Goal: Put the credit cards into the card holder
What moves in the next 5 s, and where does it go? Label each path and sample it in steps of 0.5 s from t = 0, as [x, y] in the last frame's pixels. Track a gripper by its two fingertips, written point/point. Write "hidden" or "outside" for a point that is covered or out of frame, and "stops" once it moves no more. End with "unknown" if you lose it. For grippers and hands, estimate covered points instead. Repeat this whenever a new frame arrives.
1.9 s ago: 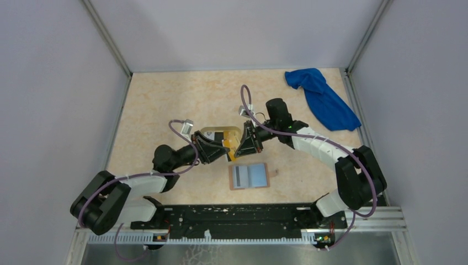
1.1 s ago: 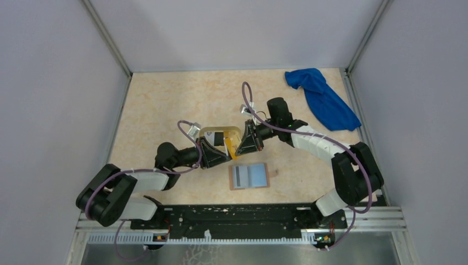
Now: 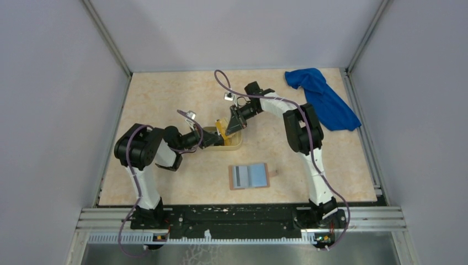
gold credit card: [222, 130] [224, 133] [231, 137] stops
silver card with black stripe: [216, 137] [221, 125] [221, 120] [217, 123] [232, 145] [239, 154] [241, 155] [242, 157] [242, 157] [248, 171] [252, 173]
robot's left gripper: [222, 137]/[222, 137] [220, 133]/[220, 133] [216, 127]/[216, 127] [212, 131]/[212, 131] [230, 159]/[230, 159] [234, 163]/[234, 163] [236, 163]/[236, 163] [236, 165]/[236, 165] [233, 159]/[235, 165] [215, 157]/[223, 166] [217, 157]/[224, 164]
robot's right gripper: [225, 135]/[225, 135] [225, 135]/[226, 133] [226, 135]/[228, 129] [236, 132]/[238, 121] [252, 150]/[251, 135] [247, 152]/[246, 143] [245, 150]/[244, 147] [244, 153]/[244, 151] [245, 152]/[245, 152] [251, 166]/[251, 165] [255, 167]/[255, 167]

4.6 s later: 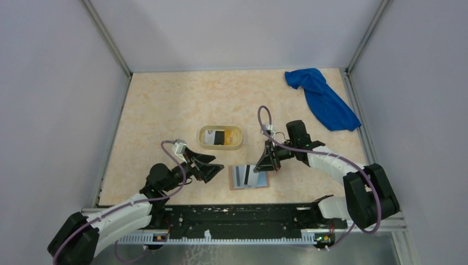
robot's left gripper: [215, 157]/[223, 165] [217, 158]/[225, 164] [218, 161]/[226, 165] [221, 177]/[229, 177] [230, 173]/[236, 173] [233, 171]/[236, 171] [233, 171]/[236, 171] [233, 173]/[236, 173] [235, 173]/[239, 174] [230, 170]/[236, 171] [260, 179]/[260, 179]

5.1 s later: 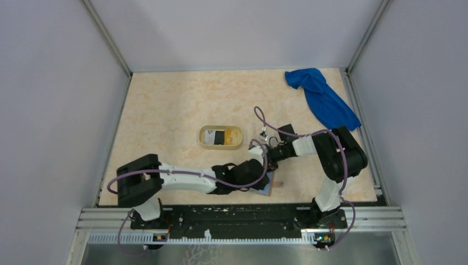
brown card holder with blue sleeves: [254, 181] hidden hidden hidden [253, 178] [251, 177] [250, 177] [251, 175] [249, 167] stops
robot's left gripper: [268, 179]/[268, 179] [266, 180]/[266, 180] [260, 177]/[263, 178] [250, 177]/[259, 180] [245, 179]/[255, 184] [233, 164]/[241, 168] [229, 167]/[230, 167] [231, 169]/[231, 169] [230, 172]/[231, 172] [219, 149]/[233, 153] [216, 134]/[228, 136]
robot's right gripper: [251, 173]/[254, 174] [251, 173]/[254, 174] [251, 173]/[254, 174] [251, 172]/[254, 174] [252, 169]/[256, 169] [259, 163]/[259, 161] [258, 204]/[257, 203] [259, 198]/[258, 197] [268, 180]/[268, 179] [254, 162]/[253, 150] [248, 155]/[248, 146]

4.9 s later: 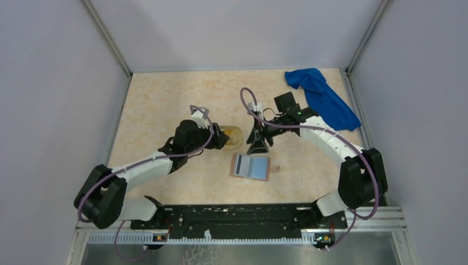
robot's left gripper: [216, 135]/[228, 137] [219, 134]/[230, 132] [223, 136]/[232, 134] [228, 136]/[235, 134] [232, 135]/[237, 133] [225, 134]/[233, 133] [227, 134]/[236, 133] [233, 134]/[240, 132] [237, 134]/[242, 132] [239, 140]/[243, 139] [241, 139]/[245, 138]

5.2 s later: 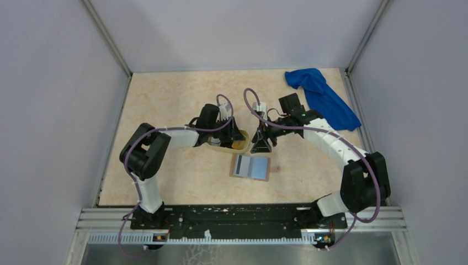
gold credit card: [238, 141] [238, 141] [238, 141] [237, 141] [232, 137] [226, 135] [227, 146] [232, 154] [235, 156] [236, 158] [237, 165]
robot's left gripper: [241, 139]/[245, 138] [240, 139]/[244, 139] [239, 138]/[242, 138] [236, 136]/[238, 136] [233, 135]/[233, 135] [222, 131]/[222, 131] [225, 146]/[225, 146] [232, 155]/[232, 155] [231, 152]/[231, 153] [233, 152]/[235, 158] [232, 161]/[233, 164]
robot's right gripper: [251, 151]/[252, 142] [251, 151]/[252, 142] [251, 151]/[252, 142] [251, 151]/[252, 142] [251, 151]/[252, 142] [252, 151]/[252, 142] [252, 153]/[252, 141] [242, 161]/[242, 152] [236, 161]/[236, 161] [240, 166]/[240, 166] [242, 171]/[242, 171]

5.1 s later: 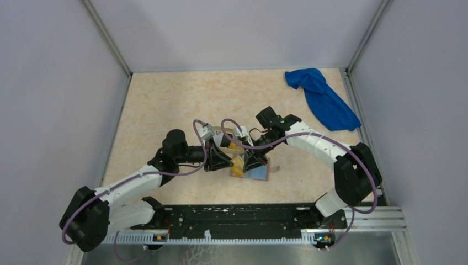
gold credit card: [238, 166] [238, 169] [234, 172] [228, 171] [227, 171] [230, 170] [235, 169] [239, 168] [242, 168] stops
beige oval tray: [227, 140] [227, 140] [227, 140] [227, 140] [221, 134] [215, 130] stops
robot's left gripper: [233, 161]/[233, 164] [234, 164]/[234, 164] [226, 171]/[226, 171] [222, 169]/[222, 169] [221, 169]/[221, 169] [224, 169]/[224, 169] [233, 166]/[233, 166] [236, 164]/[236, 164] [236, 165]/[236, 165] [238, 165]/[238, 165] [241, 163]/[241, 163]
robot's right gripper: [243, 171]/[242, 171] [243, 172]/[242, 170] [250, 151]/[251, 149] [248, 159]/[248, 158] [241, 146]/[242, 145] [232, 133]/[234, 132] [259, 158]/[264, 141] [275, 170]/[280, 159] [279, 169]/[280, 168] [281, 160]/[281, 160] [277, 150]/[280, 144]

